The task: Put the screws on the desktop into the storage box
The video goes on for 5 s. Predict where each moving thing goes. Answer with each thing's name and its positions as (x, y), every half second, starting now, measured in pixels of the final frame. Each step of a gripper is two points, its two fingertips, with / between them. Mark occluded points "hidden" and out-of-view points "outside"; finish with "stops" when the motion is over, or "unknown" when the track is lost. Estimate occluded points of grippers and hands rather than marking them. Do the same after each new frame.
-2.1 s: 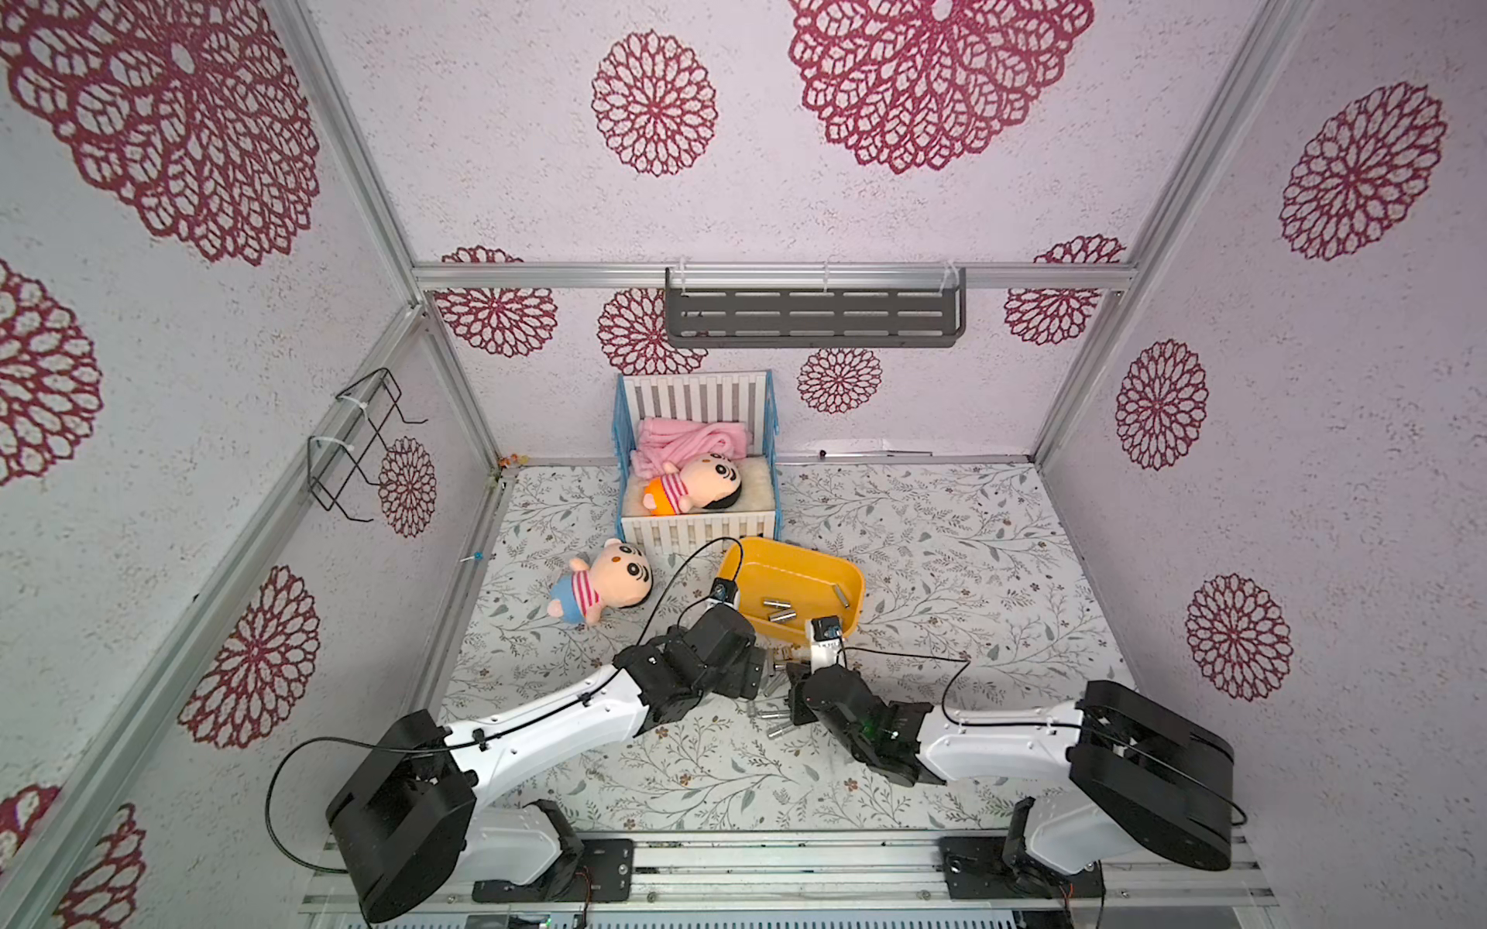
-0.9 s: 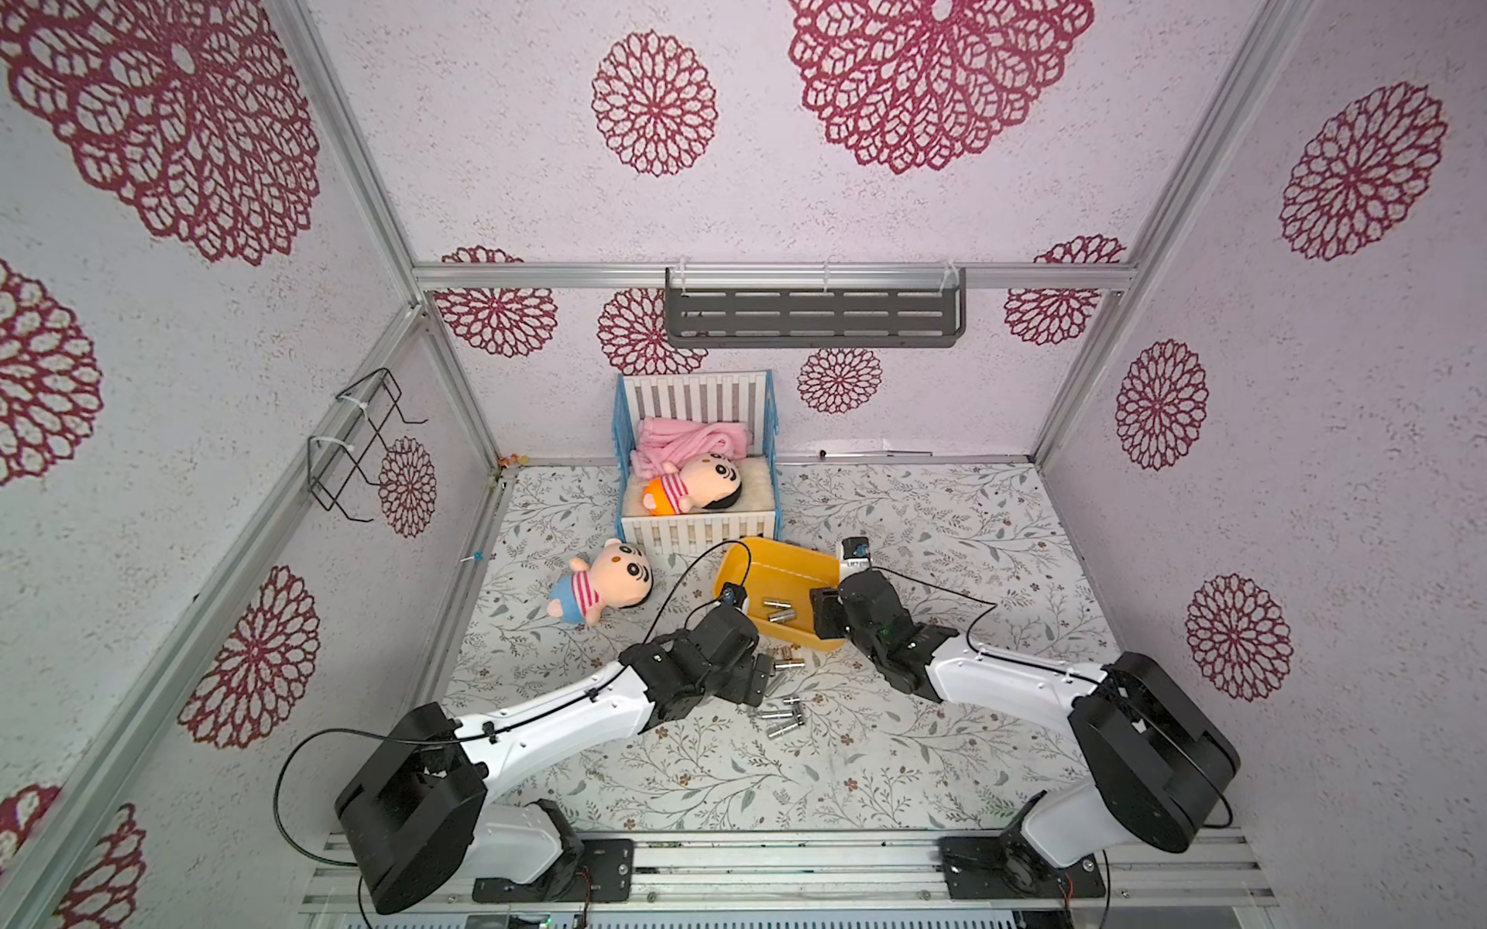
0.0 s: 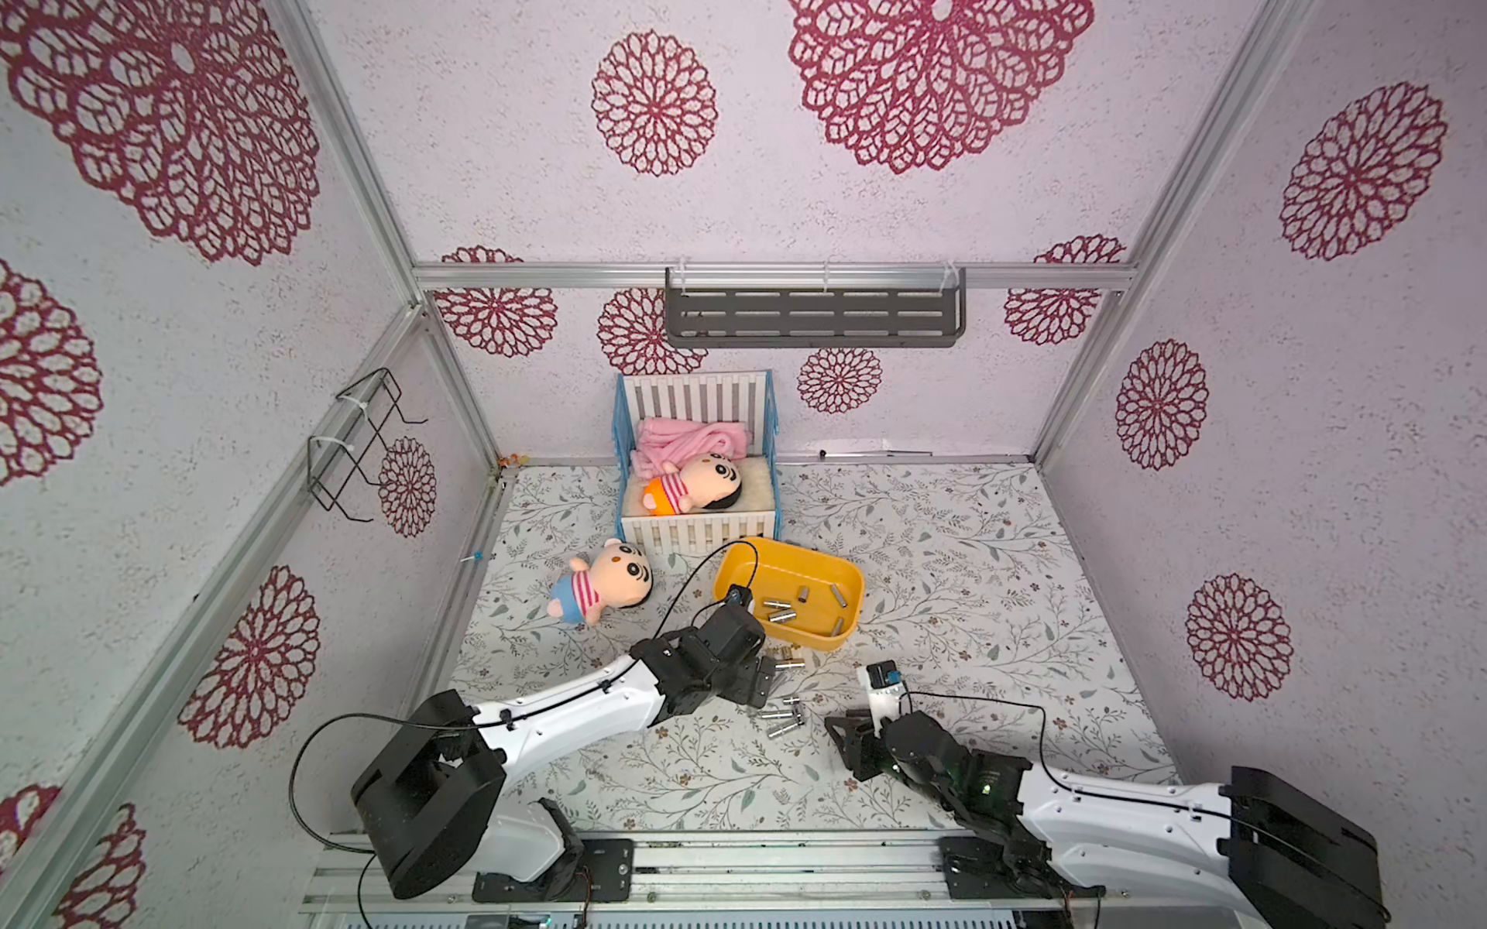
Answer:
small silver screw: (799, 713) hidden hidden hidden hidden hidden hidden hidden hidden hidden (795, 615)
robot's right gripper: (825, 723)/(845, 716) (791, 713)/(810, 706) (794, 709)/(809, 704) (794, 709)/(809, 704) (799, 710)/(814, 705) (809, 707)/(819, 704) (813, 683)/(823, 681) (801, 578)/(810, 578) (797, 588)/(818, 586) (825, 585)/(849, 582) (863, 640)/(886, 636)

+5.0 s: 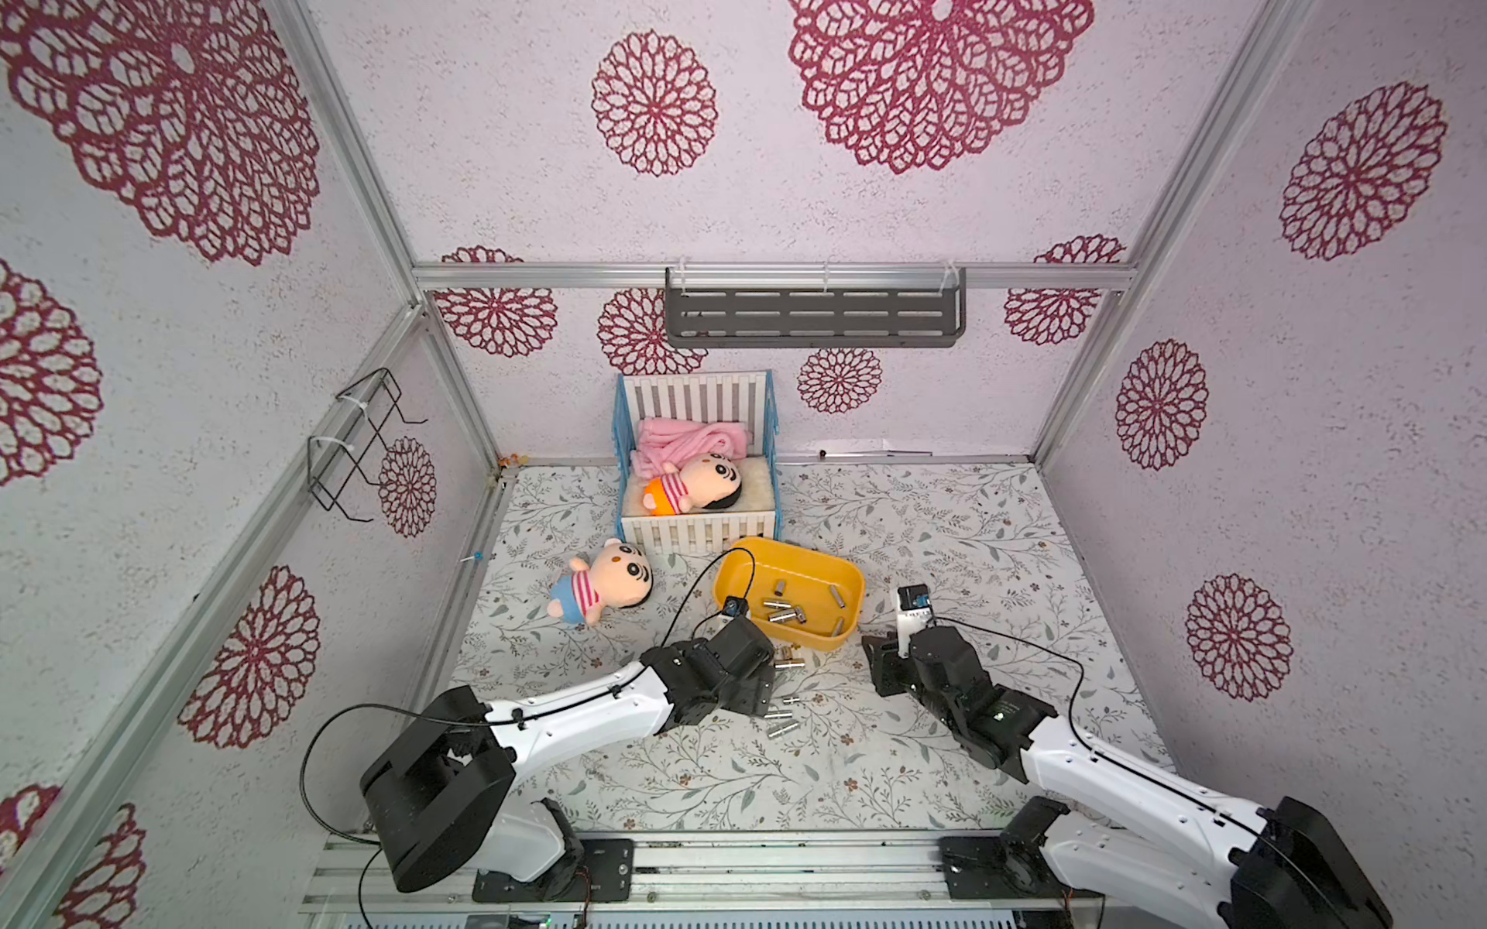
robot's left gripper: (711, 672)/(765, 684) (706, 700)/(751, 710) (727, 708)/(763, 718) (736, 706)/(764, 714) (739, 707)/(760, 714) (741, 707)/(758, 713) (741, 708)/(751, 711) (740, 690)/(750, 693) (799, 598)/(809, 599) (774, 600)/(798, 602) (748, 612)/(803, 618)

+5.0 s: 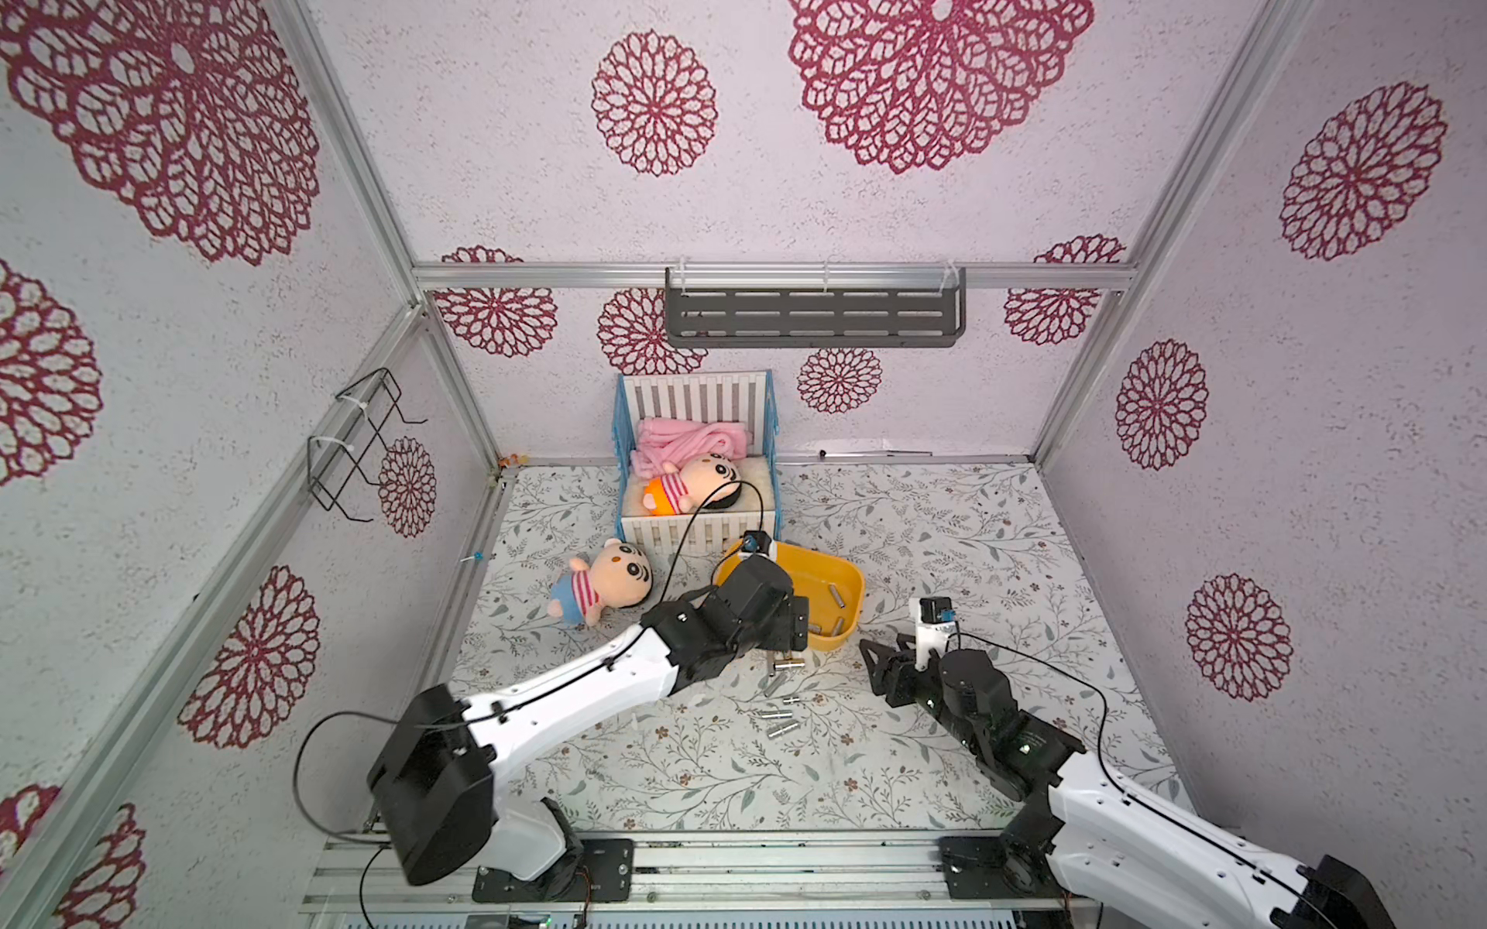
small silver screw: (781, 729) (781, 729) (781, 729) hidden hidden hidden hidden hidden hidden hidden (832, 625)
robot's left gripper: (752, 607)/(806, 613) (688, 672)/(745, 679) stops
robot's right gripper: (859, 645)/(894, 639) (798, 740)/(840, 721) (783, 755)/(826, 736) (764, 747)/(808, 728) (764, 737)/(803, 722) (761, 736)/(793, 723) (767, 737)/(796, 724) (794, 653)/(824, 647) (785, 587)/(813, 585) (793, 601)/(829, 597) (787, 703)/(817, 695)

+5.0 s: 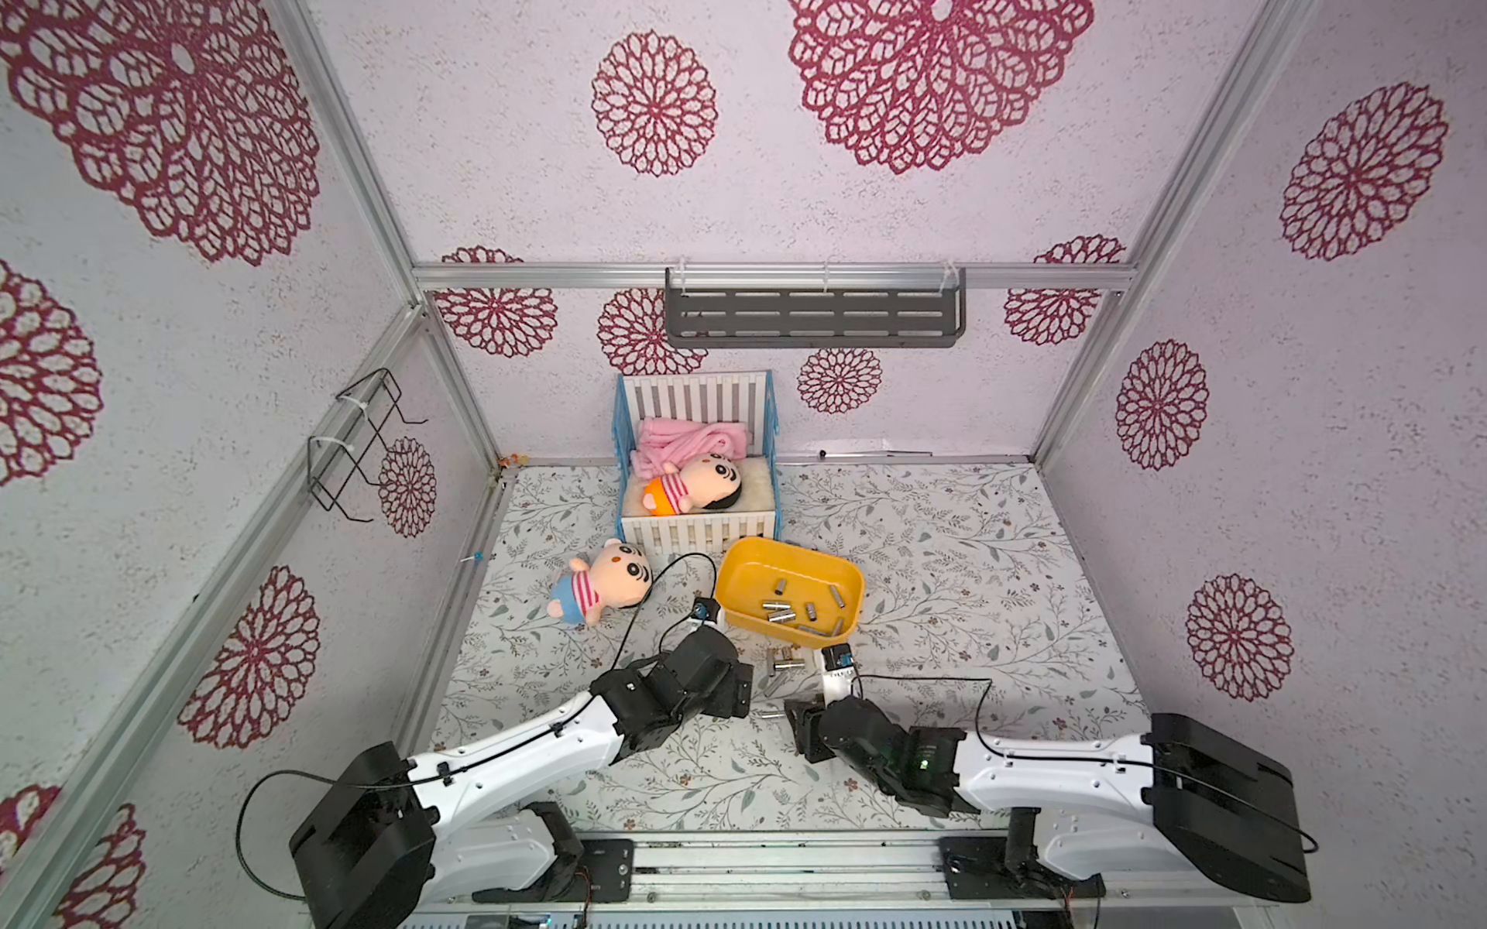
robot's right gripper: (786, 705)/(816, 698) (776, 704)/(804, 700) (774, 696)/(799, 693) (781, 695)/(805, 693) (784, 694)/(803, 693) (801, 687)/(817, 686) (810, 611)/(825, 612) (788, 591)/(815, 591) (786, 641)/(819, 636) (793, 718)/(826, 705) (782, 728)/(817, 710)

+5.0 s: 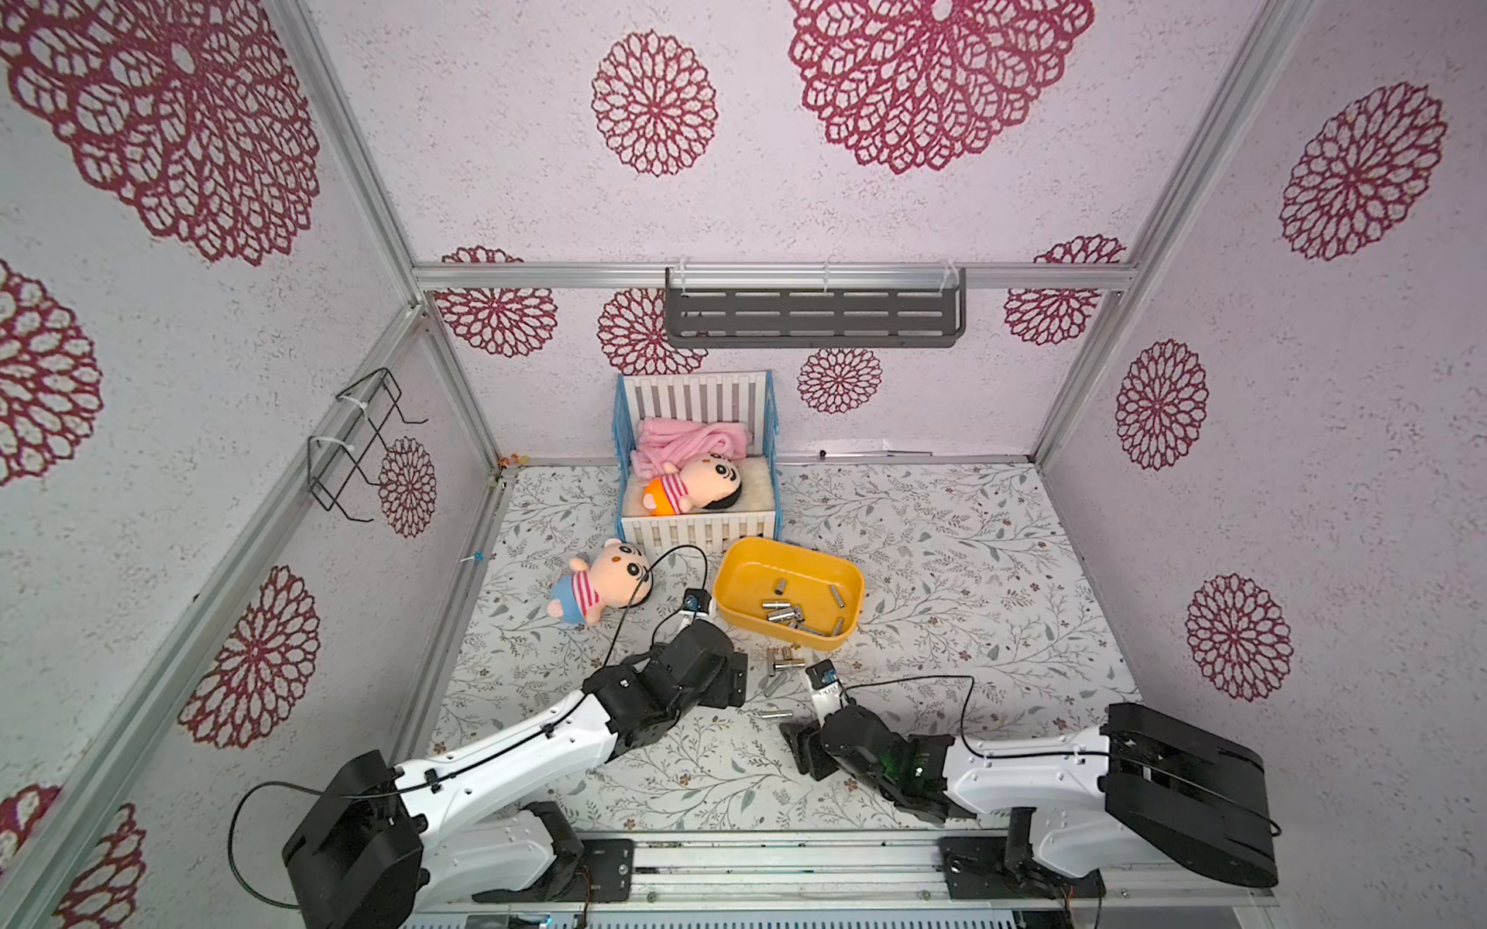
robot's left gripper: (687, 656)/(743, 664) (687, 657)/(743, 664) (687, 657)/(743, 664) (687, 657)/(743, 664) (687, 656)/(743, 663) (685, 656)/(741, 662) (680, 654)/(736, 659) (682, 657)/(739, 662) (693, 669)/(747, 676) (702, 675)/(756, 684) (729, 680)/(763, 690)
robot's right gripper: (781, 729)/(816, 710) (778, 723)/(808, 707) (773, 720)/(801, 704) (767, 716)/(791, 702) (765, 723)/(784, 711) (762, 724)/(772, 717) (767, 725)/(774, 722) (784, 693)/(790, 690) (798, 597)/(804, 596) (789, 582)/(809, 580) (816, 586)/(838, 583)

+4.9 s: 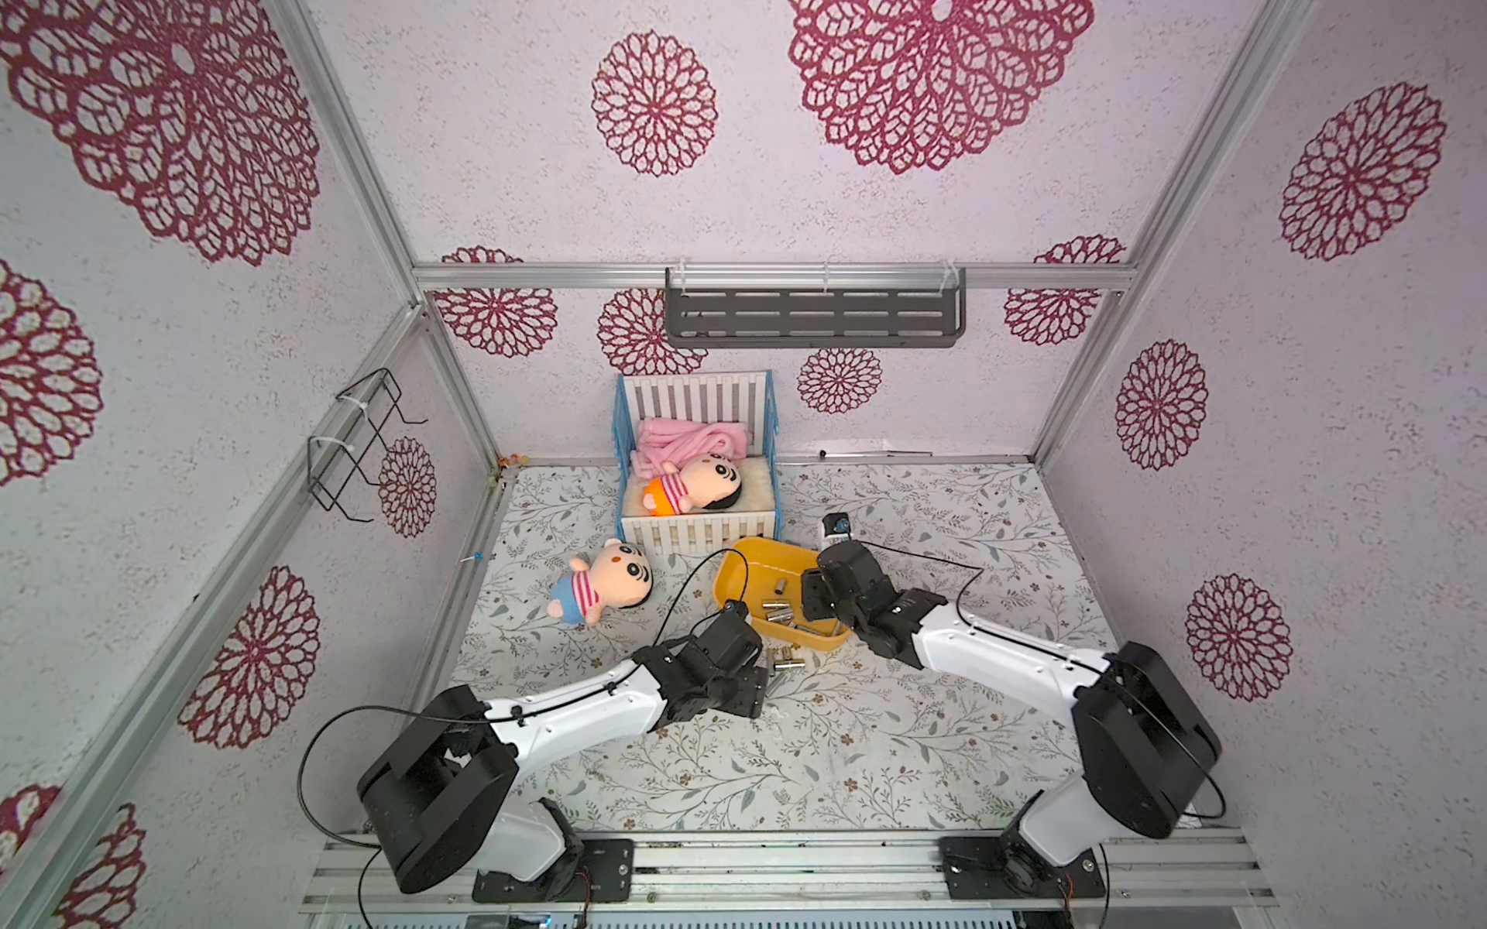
robot's left gripper: (721, 679)/(763, 689) (742, 679)/(777, 692) (761, 679)/(789, 691) (769, 689)/(783, 695) (779, 694)/(785, 698) (809, 690)/(816, 695) (797, 580)/(805, 582) (761, 578)/(792, 582) (755, 636)/(797, 645) (710, 663)/(755, 671) (703, 661)/(748, 666)
robot's right gripper: (804, 577)/(826, 575) (851, 646)/(872, 642) (862, 646)/(884, 641) (864, 642)/(886, 637) (874, 635)/(898, 630) (890, 632)/(917, 629) (884, 634)/(919, 630) (852, 652)/(886, 641) (799, 688)/(829, 668) (778, 688)/(806, 669) (781, 683)/(808, 666)

